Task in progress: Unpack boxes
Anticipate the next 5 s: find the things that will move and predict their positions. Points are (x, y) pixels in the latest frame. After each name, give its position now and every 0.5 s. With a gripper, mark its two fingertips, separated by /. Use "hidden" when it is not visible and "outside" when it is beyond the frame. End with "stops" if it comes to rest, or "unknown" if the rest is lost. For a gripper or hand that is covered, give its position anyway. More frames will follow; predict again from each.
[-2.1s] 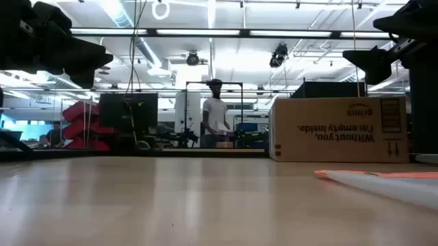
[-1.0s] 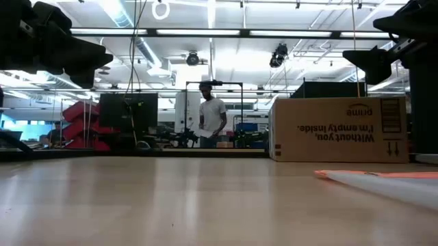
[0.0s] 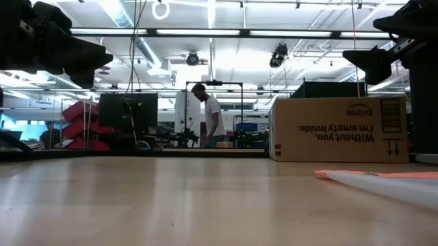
robot's right gripper: (372, 27)/(343, 54) (371, 28)/(343, 55) (357, 39)/(339, 53) (360, 8)/(343, 31) outside/(348, 23) (330, 23)/(332, 43) (323, 80)/(330, 83) (387, 139)/(388, 136) outside outside outside

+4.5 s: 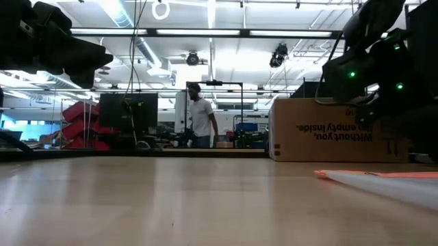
grey utility knife: (434, 159) (436, 159) (437, 159) (437, 159) (437, 159) (437, 159) hidden (403, 165) (379, 164) (354, 164) (324, 162)
robot's left gripper: (111, 57)/(104, 51) (111, 57)/(104, 50) (111, 57)/(105, 51) (111, 57)/(104, 51) (111, 57)/(105, 51) (111, 57)/(104, 51) (111, 57)/(104, 51) (111, 57)/(104, 51) (111, 54)/(105, 47) (111, 33)/(104, 24) (103, 3)/outside
robot's right gripper: outside outside outside outside outside outside outside (432, 122)/(432, 122) outside/(423, 148) (433, 172)/(383, 163) (346, 161)/(318, 153)

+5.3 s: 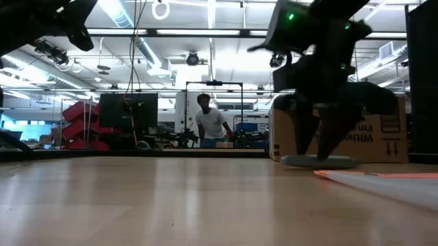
grey utility knife: (320, 162) (317, 161) (309, 161) (292, 151) (250, 68) hidden hidden hidden hidden hidden (237, 3)
robot's left gripper: outside (105, 8)/(98, 1) (130, 43)/(127, 38) (171, 70)/(172, 68) (193, 34)/(193, 29) (219, 10)/outside outside outside outside (246, 7)/(247, 5) (243, 12)/(244, 10)
robot's right gripper: (321, 161)/(304, 157) (304, 165)/(299, 163) (294, 167)/(291, 165) (286, 165)/(284, 163) (231, 51)/(230, 53) outside outside outside outside (260, 4)/(258, 12) outside/(240, 4)

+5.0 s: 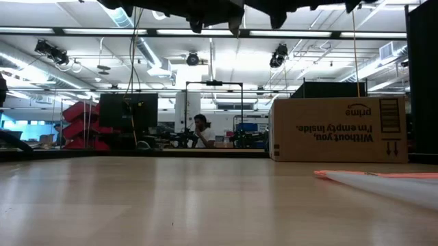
grey utility knife: (237, 3) (235, 7) (236, 7) hidden hidden hidden hidden hidden hidden (253, 12) (278, 24)
robot's left gripper: (243, 12)/(244, 10) (241, 17)/(243, 15) (239, 20)/(242, 15) (243, 21)/(246, 17) (246, 16)/(247, 14) (240, 21)/(241, 20) (241, 12)/(242, 10) (242, 11)/(243, 10) (240, 10)/(241, 8) outside (244, 14)/(246, 12)
robot's right gripper: outside/(240, 4) (221, 9)/(221, 14) (227, 6)/(226, 9) outside outside outside/(226, 4) (226, 1)/(226, 4) (222, 0)/(222, 5) (221, 4)/(221, 6) (238, 18)/(238, 20) (269, 50)/(269, 50)

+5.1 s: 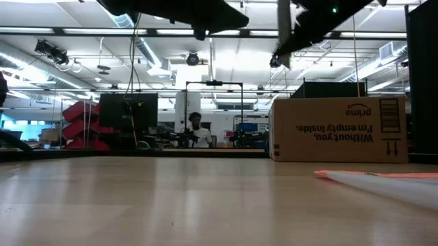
brown cardboard box: (339, 130) (339, 130) (339, 130) (317, 125) (281, 114) (283, 115) (281, 115) (278, 115) (277, 115) (256, 120) (253, 122)
grey utility knife: (284, 27) (302, 75) hidden (286, 84) (250, 34) (248, 3) (210, 12) (201, 26) (201, 30) (207, 34) (214, 28)
robot's left gripper: (247, 21)/(248, 19) (230, 62)/(232, 62) (222, 71)/(223, 71) (213, 47)/(214, 46) (202, 58)/(202, 57) (199, 86)/(200, 86) (199, 86)/(199, 86) (196, 91)/(196, 91) (195, 92)/(196, 92) (195, 95)/(195, 95) (198, 92)/(198, 92)
robot's right gripper: (278, 55)/(278, 55) (303, 94)/(304, 93) (312, 101)/(313, 99) (286, 110)/(287, 109) (246, 51)/(246, 52) outside (197, 31)/(195, 33) (185, 43)/(183, 44) (185, 52)/(183, 54) (194, 59)/(192, 61) (191, 55)/(190, 57)

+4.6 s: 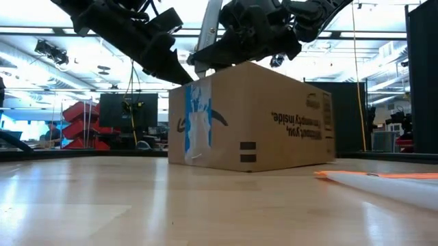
brown cardboard box: (251, 121) (253, 122) (255, 123) (272, 121) (280, 113) (280, 113) (280, 113) (280, 113) (282, 113) (280, 113) (272, 113)
grey utility knife: (208, 36) (215, 26) (222, 17) (227, 71) (222, 38) (223, 39) (226, 32) (231, 23) (228, 28) (220, 36) (215, 32)
robot's left gripper: (196, 94)/(196, 94) (199, 92)/(199, 92) (200, 85)/(200, 85) (194, 88)/(195, 89) (206, 69)/(206, 69) (226, 28)/(227, 28) (219, 39)/(220, 39) (205, 71)/(205, 71) (205, 80)/(200, 76) (206, 94)/(202, 91) (199, 79)/(191, 72)
robot's right gripper: (193, 58)/(192, 60) (187, 50)/(185, 52) (205, 52)/(204, 53) (242, 94)/(241, 95) (228, 64)/(228, 65) (220, 70)/(220, 71) (211, 57)/(212, 58) (216, 58)/(217, 60) (209, 44)/(210, 46) (194, 52)/(196, 54) (193, 55)/(195, 57)

